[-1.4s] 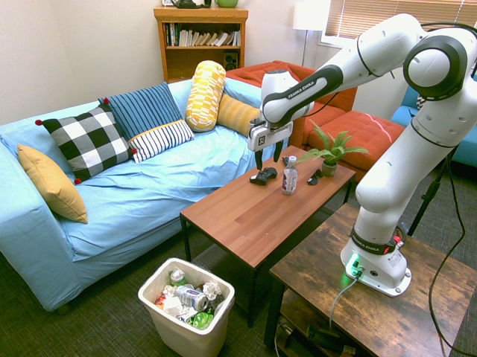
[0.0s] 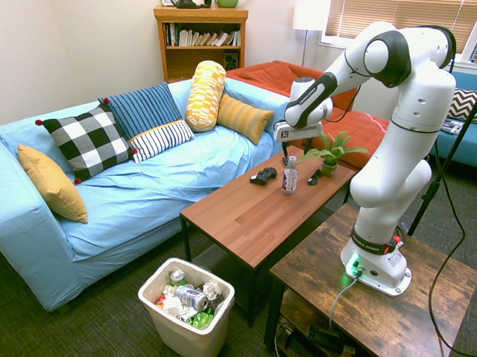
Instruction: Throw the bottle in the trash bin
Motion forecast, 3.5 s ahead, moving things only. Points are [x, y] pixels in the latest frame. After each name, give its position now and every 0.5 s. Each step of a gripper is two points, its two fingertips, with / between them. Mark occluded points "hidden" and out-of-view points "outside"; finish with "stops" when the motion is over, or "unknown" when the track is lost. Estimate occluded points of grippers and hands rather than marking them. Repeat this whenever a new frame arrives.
clear plastic bottle: [290, 176] [290, 176] [290, 176] [290, 176] [290, 175] [273, 162] [207, 165] [178, 235]
robot gripper: [286, 158]/[306, 155] [285, 163]/[303, 160] [282, 166]/[300, 163] [284, 167]/[298, 165] [286, 165]/[296, 164] [270, 151]/[280, 149] [204, 155]/[214, 152] [171, 226]/[182, 219]

